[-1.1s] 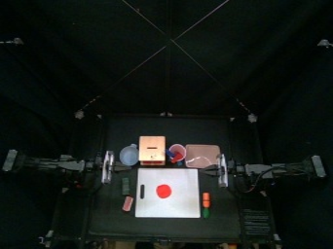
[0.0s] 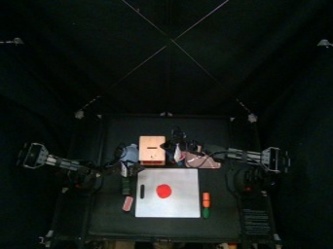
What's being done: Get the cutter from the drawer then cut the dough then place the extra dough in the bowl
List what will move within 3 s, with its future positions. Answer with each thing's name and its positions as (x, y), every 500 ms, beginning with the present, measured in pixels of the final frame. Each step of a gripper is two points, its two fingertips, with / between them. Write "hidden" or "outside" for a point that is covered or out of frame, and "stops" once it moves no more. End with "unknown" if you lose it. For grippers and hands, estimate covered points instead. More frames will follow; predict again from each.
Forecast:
left gripper: (144, 168)/(144, 167) (148, 168)/(148, 167) (152, 167)/(152, 166) stops
right gripper: (160, 145)/(160, 147) (156, 146)/(157, 148) (152, 148)/(153, 149) stops

